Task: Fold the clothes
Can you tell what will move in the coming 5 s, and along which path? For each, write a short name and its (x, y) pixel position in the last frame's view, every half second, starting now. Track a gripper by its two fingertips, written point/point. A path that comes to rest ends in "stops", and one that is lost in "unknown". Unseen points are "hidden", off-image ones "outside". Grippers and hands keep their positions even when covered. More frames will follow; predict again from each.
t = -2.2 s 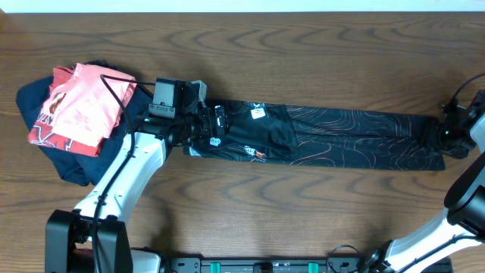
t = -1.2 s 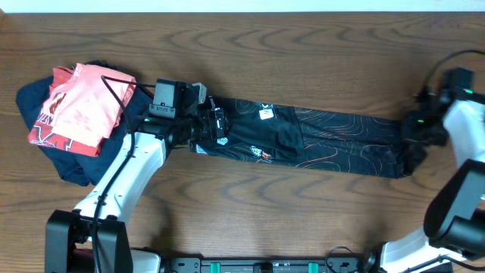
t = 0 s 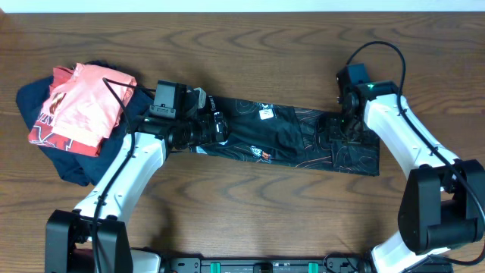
black patterned jersey: (285, 136) (285, 136) (285, 136) (285, 136) (285, 136) (288, 137) (274, 138) (263, 138) (274, 139) (282, 139) (289, 139)
robot's left gripper: (201, 135)/(231, 129) (201, 136)/(231, 129) (201, 136)/(231, 129) (196, 136)/(227, 130) (180, 126)/(209, 119) (207, 126)/(231, 123) (220, 132)/(220, 132) (192, 115)/(193, 115) (289, 130)/(290, 131) (307, 131)/(308, 131) (296, 127)/(320, 134)
robot's right gripper: (331, 141)/(355, 144) (340, 163)/(346, 163) (326, 156)/(327, 156) (308, 155)/(316, 154) (331, 142)/(353, 142) (334, 145)/(357, 146) (343, 149)/(364, 150) (380, 149)/(403, 155) (380, 152)/(404, 158) (379, 155)/(402, 161) (365, 145)/(387, 151)

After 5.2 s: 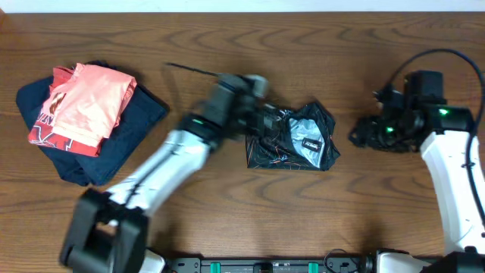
black patterned jersey: (292, 139) (292, 139) (293, 138) (294, 138) (295, 137) (296, 137) (299, 137) (301, 137) (303, 138) (307, 141) (291, 138)
robot's left gripper: (254, 115)/(278, 116) (218, 127)/(241, 121) (218, 129)/(241, 122) (218, 129)/(241, 122) (217, 129)/(241, 123) (217, 129)/(241, 123) (217, 130)/(241, 123) (220, 126)/(248, 121) (247, 117)/(274, 119) (270, 122)/(290, 126) (261, 112)/(261, 112)
robot's right gripper: (346, 135)/(367, 138) (288, 128)/(304, 126) (284, 135)/(284, 135) (318, 118)/(319, 118) (325, 148)/(334, 149) (307, 156)/(320, 154) (335, 165)/(335, 165) (340, 163)/(350, 162) (345, 149)/(370, 149) (354, 153)/(380, 155) (354, 153)/(380, 154)

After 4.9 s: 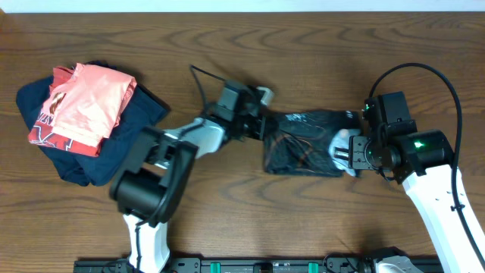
black patterned jersey: (311, 143) (211, 118) (111, 94) (98, 93) (103, 95) (106, 97) (104, 99) stops
robot's left gripper: (274, 123)/(274, 123) (163, 58)/(164, 58) (48, 82)/(48, 81) (33, 101)/(39, 93) (20, 95)/(44, 70) (91, 99)/(113, 79) (85, 97)/(108, 78) (157, 157)/(192, 149) (134, 159)/(174, 155) (112, 180)/(160, 181) (120, 195)/(165, 194)
robot's right gripper: (354, 153)/(380, 154) (359, 152)/(384, 155) (359, 151)/(385, 153) (358, 150)/(385, 152) (358, 146)/(388, 150) (357, 143)/(386, 147) (342, 130)/(382, 135) (365, 136)/(404, 149) (381, 144)/(423, 157) (378, 180)/(421, 194) (376, 175)/(419, 186)

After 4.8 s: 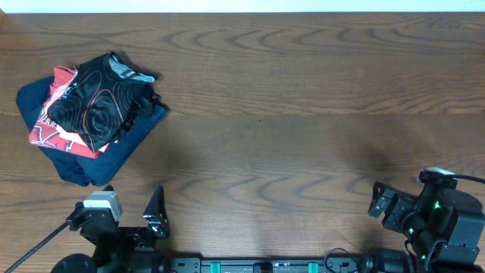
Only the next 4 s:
robot's left gripper: (116, 186)/(162, 187) (125, 209)/(168, 207) (126, 209)/(169, 208) (125, 209)/(169, 208) (125, 209)/(168, 208) (124, 173)/(167, 173) (130, 154)/(170, 153) stops
robot's right gripper: (377, 184)/(419, 199) (373, 157)/(416, 162) (357, 152)/(398, 152) stops

